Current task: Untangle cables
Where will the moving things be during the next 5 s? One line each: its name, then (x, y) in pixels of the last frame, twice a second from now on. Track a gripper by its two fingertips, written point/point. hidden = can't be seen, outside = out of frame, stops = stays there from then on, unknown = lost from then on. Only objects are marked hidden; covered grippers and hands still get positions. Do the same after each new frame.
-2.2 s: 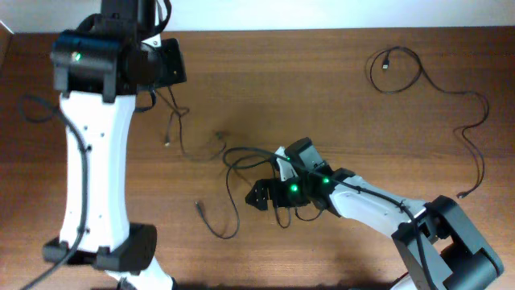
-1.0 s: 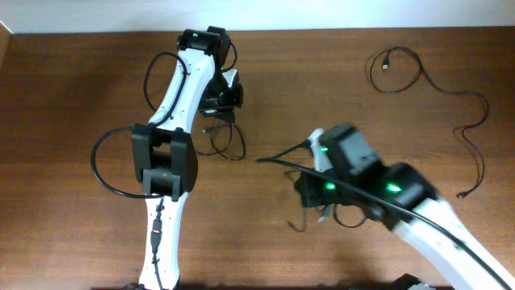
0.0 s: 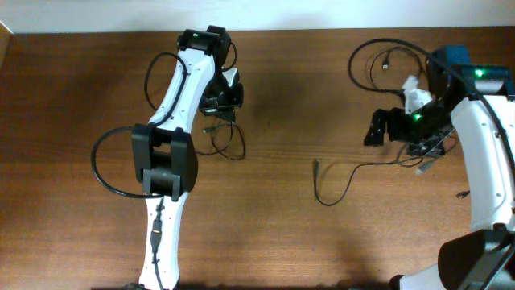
black cable with thick plugs: (383, 168) (380, 176) (367, 182) (358, 184) (367, 209) (367, 209) (366, 209) (372, 113) (368, 99) (367, 104) (367, 104)
robot's left gripper: (236, 119)/(236, 119) (235, 120)/(235, 120) (234, 120)/(237, 119) (235, 119)/(236, 119) (235, 118)/(237, 118) (234, 118)/(238, 118) (234, 118)/(238, 118) (231, 116)/(231, 116) (235, 116)/(235, 116) (214, 116)/(248, 115) (186, 114)/(218, 104)
robot's right gripper: (364, 144)/(402, 152) (391, 192)/(437, 200) (333, 158)/(360, 192) (347, 100)/(345, 139) (355, 93)/(352, 132) (352, 163)/(365, 179) (353, 186)/(353, 186) (361, 46)/(361, 46) (353, 48)/(381, 55) (299, 91)/(331, 98) (211, 142)/(244, 140)

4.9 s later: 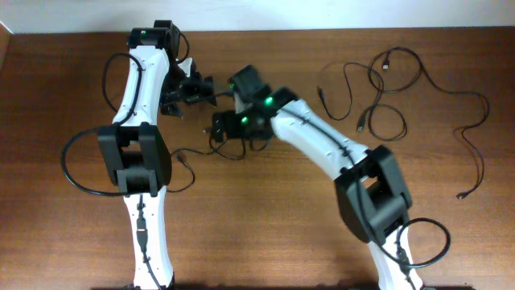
thin black cable with small plugs: (211, 149) (211, 149) (211, 150) (210, 155) (244, 162) (319, 171) (373, 178) stops
robot's left gripper: (186, 114)/(218, 104) (188, 114)/(220, 104) (189, 114)/(221, 104) (190, 113)/(222, 103) (190, 113)/(222, 103) (190, 113)/(222, 103) (192, 118)/(224, 109) (215, 115)/(246, 111) (182, 123)/(230, 141) (163, 104)/(216, 125) (152, 115)/(205, 133)
robot's right gripper: (212, 134)/(245, 132) (207, 143)/(242, 151) (219, 130)/(236, 161) (227, 146)/(235, 163) (257, 169)/(257, 169) (388, 152)/(388, 152) (364, 141)/(403, 151) (349, 146)/(388, 148) stops

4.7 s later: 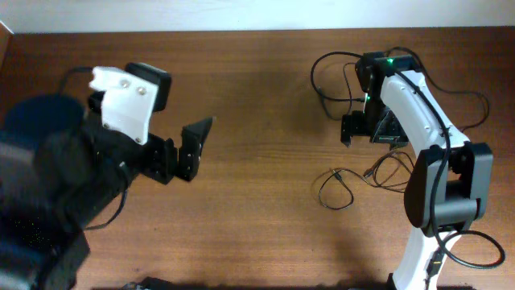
robot's left gripper: (152, 94)/(209, 118) (150, 137)/(201, 152) (147, 164)/(194, 172) (157, 174)/(199, 181) stops
robot's right gripper: (349, 146)/(388, 148) (349, 147)/(388, 149) (349, 147)/(388, 149) (349, 147)/(388, 149) (349, 145)/(388, 148) (386, 121)/(437, 129) (454, 190)/outside (487, 266)/outside outside outside (434, 197)/(506, 186)

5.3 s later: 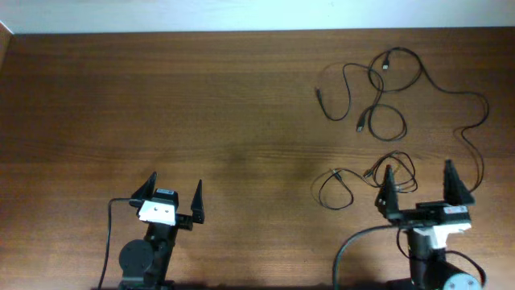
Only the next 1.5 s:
robot's right gripper: (391, 165)/(446, 160) (364, 177)/(407, 172) stops

